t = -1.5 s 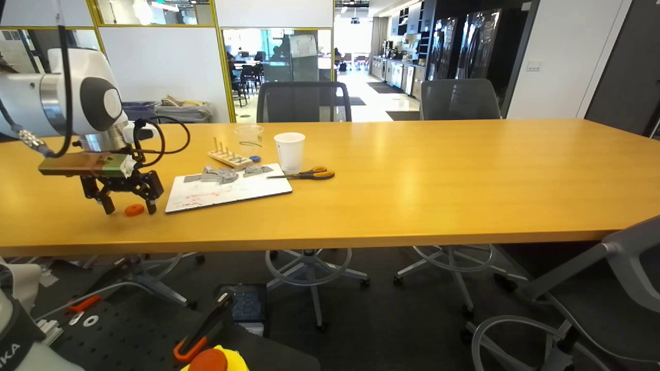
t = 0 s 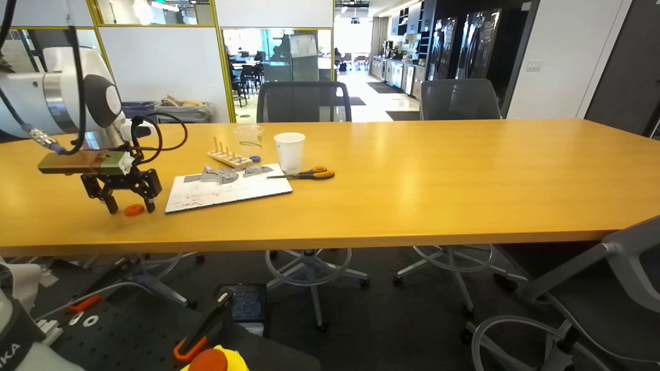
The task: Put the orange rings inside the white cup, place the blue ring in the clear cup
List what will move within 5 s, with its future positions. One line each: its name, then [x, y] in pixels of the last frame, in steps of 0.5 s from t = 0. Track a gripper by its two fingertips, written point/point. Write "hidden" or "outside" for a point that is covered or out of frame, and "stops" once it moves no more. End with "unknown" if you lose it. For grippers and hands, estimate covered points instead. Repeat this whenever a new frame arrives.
orange ring: [134, 210] [168, 179] [201, 148] [235, 123] [266, 125] [283, 130] hidden hidden hidden hidden hidden
gripper: [151, 209]/[115, 211] [153, 207]/[136, 208] [194, 160]/[180, 162] [245, 121]/[233, 123] [276, 127]/[265, 128] [293, 129]/[282, 130] [298, 131]/[278, 132] [292, 115]/[265, 119] [269, 78]/[237, 86] [220, 90]/[182, 92] [184, 92]/[144, 86]

